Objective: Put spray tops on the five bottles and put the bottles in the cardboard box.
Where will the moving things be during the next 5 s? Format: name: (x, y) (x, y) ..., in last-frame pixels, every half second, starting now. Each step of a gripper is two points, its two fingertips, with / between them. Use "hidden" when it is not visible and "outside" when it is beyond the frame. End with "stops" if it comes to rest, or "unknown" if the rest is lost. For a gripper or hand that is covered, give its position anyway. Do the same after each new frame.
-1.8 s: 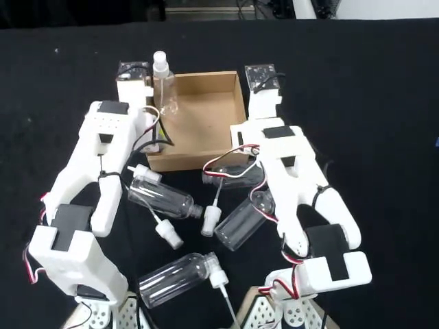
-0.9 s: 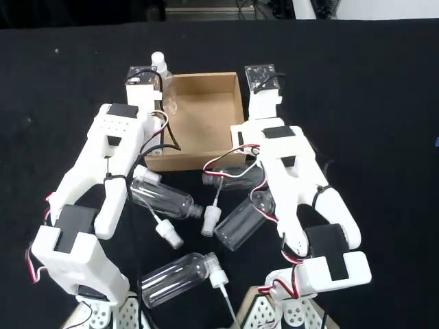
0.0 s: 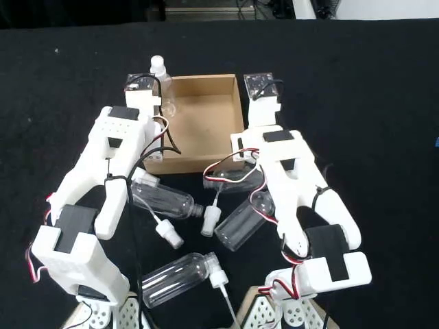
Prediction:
clear bottle with spray top: (163, 89) (164, 92) (165, 92) (164, 93) (163, 97) stops
clear plastic bottle: (240, 180) (244, 186) (244, 186) (244, 186) (246, 190) (246, 186) stops
white spray top: (130, 172) (128, 174) (128, 174) (128, 175) (126, 180) stops
left gripper: (142, 142)/(152, 142) (144, 144)/(153, 144) (144, 144)/(153, 144) (144, 145)/(153, 145) (143, 148)/(156, 148) (141, 143)/(167, 143) (126, 134)/(159, 133) (78, 134)/(111, 129) (50, 165)/(78, 154) (47, 188)/(71, 174) (50, 190)/(73, 175)
right gripper: (241, 143)/(255, 142) (242, 146)/(257, 145) (242, 147)/(257, 145) (242, 147)/(257, 145) (241, 147)/(257, 145) (236, 139)/(253, 136) (231, 137)/(250, 134) (216, 131)/(235, 128) (185, 132)/(200, 128) (164, 130)/(175, 126) (160, 125)/(171, 121)

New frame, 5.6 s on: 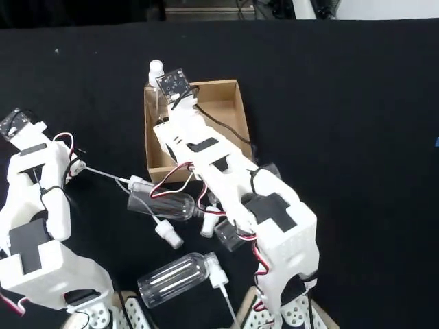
clear plastic bottle: (176, 280) (176, 280) (176, 280) (176, 280) (176, 280) (176, 280) (175, 279) (170, 276) (147, 270) (125, 264) (118, 260)
white spray top: (158, 221) (158, 221) (158, 221) (158, 221) (158, 221) (158, 221) (158, 221) (158, 221) (157, 225) (155, 230) (155, 230)
left gripper: (51, 190)/(74, 175) (50, 181)/(80, 172) (50, 173)/(86, 169) (69, 185)/(106, 192) (119, 227)/(147, 255) (161, 261)/(181, 306) (168, 264)/(184, 305) (164, 265)/(175, 289) (152, 257)/(158, 279) (140, 250)/(142, 269) (129, 246)/(134, 272)
right gripper: (158, 121)/(168, 117) (209, 138)/(221, 135) (261, 155)/(275, 152) (298, 170)/(313, 169) (314, 184)/(330, 184) (327, 195)/(344, 197) stops

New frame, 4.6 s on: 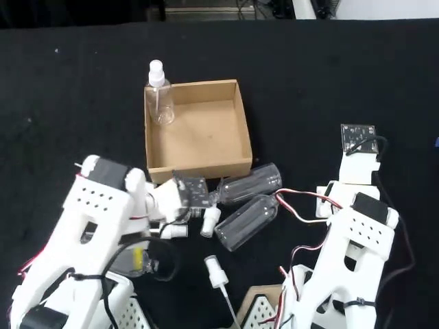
clear plastic bottle: (121, 263) (117, 259) (117, 256) (116, 251) (116, 246) (99, 232) (72, 210) (51, 192) (49, 193) (40, 198) (41, 200)
left gripper: (137, 249)/(139, 267) (128, 245)/(135, 272) (124, 240)/(139, 270) (121, 235)/(137, 267) (119, 231)/(132, 259) (98, 218)/(113, 230) (63, 196)/(86, 191) (35, 180)/(62, 160) (27, 185)/(49, 162) (17, 193)/(36, 168) (17, 196)/(37, 171)
right gripper: (327, 195)/(344, 197) (327, 195)/(344, 197) (327, 195)/(344, 197) (327, 195)/(344, 197) (327, 195)/(344, 197) (311, 199)/(328, 196) (285, 204)/(302, 194) (248, 218)/(264, 199) (189, 244)/(202, 222) (170, 244)/(180, 225) (180, 237)/(187, 223)

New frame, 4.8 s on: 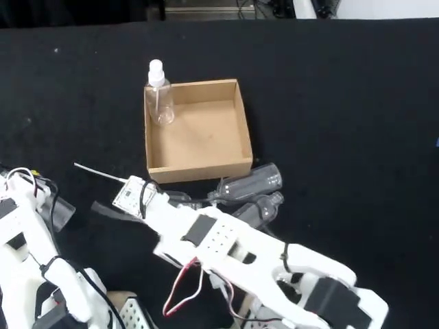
white spray top: (154, 223) hidden hidden (382, 191) (377, 186) hidden (379, 198) (381, 207) (381, 223) (372, 224) (379, 232)
right gripper: (169, 240)/(176, 226) (196, 232)/(203, 219) (237, 223)/(245, 214) (334, 214)/(346, 214) (367, 202)/(381, 204) (372, 208)/(379, 198) (376, 219)/(376, 205) (372, 222)/(374, 208) (364, 225)/(371, 211) (356, 228)/(361, 213) (357, 232)/(364, 217)

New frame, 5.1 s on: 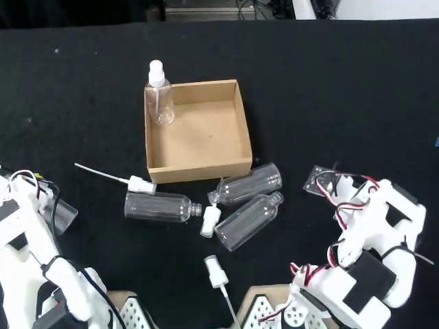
clear plastic bottle: (43, 203) (59, 192) (67, 180) (91, 164) (106, 151) (120, 144) (137, 143) (149, 146) stops
white spray top: (381, 234) hidden (328, 113) (260, 90) (203, 56) (194, 41) (180, 48) (158, 60) (151, 87) (148, 117) (147, 129)
left gripper: (19, 198)/(39, 174) (35, 185)/(58, 163) (42, 173)/(68, 151) (72, 154)/(104, 144) (90, 137)/(127, 135) (103, 129)/(141, 129) (120, 127)/(159, 130) (133, 128)/(170, 134) stops
right gripper: (358, 232)/(365, 218) (354, 200)/(366, 190) (331, 142)/(351, 137) (244, 89)/(273, 83) (183, 41)/(218, 34) (175, 18)/(213, 12) (161, 26)/(198, 19) (137, 44)/(171, 34) (145, 65)/(182, 50) (160, 86)/(201, 66) (251, 98)/(278, 95)

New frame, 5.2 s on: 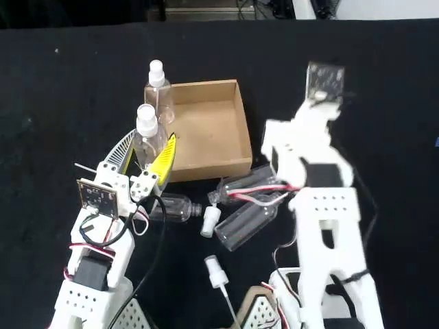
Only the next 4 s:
clear plastic bottle: (152, 147) (152, 147) (154, 147) (130, 132) (139, 126) (149, 122) (158, 120) (164, 118) (165, 119)
white spray top: (147, 129) (147, 129) (150, 130) (121, 119) (136, 110) (146, 106) (156, 103) (162, 102) (163, 103)
left gripper: (135, 129)/(174, 134) (135, 129)/(174, 134) (138, 129)/(176, 134) (107, 116)/(151, 114) (123, 111)/(161, 112) (134, 108)/(169, 109) (144, 105)/(177, 107) (151, 103)/(182, 105) (151, 102)/(184, 105)
right gripper: (268, 123)/(284, 122) (264, 134)/(272, 136) stops

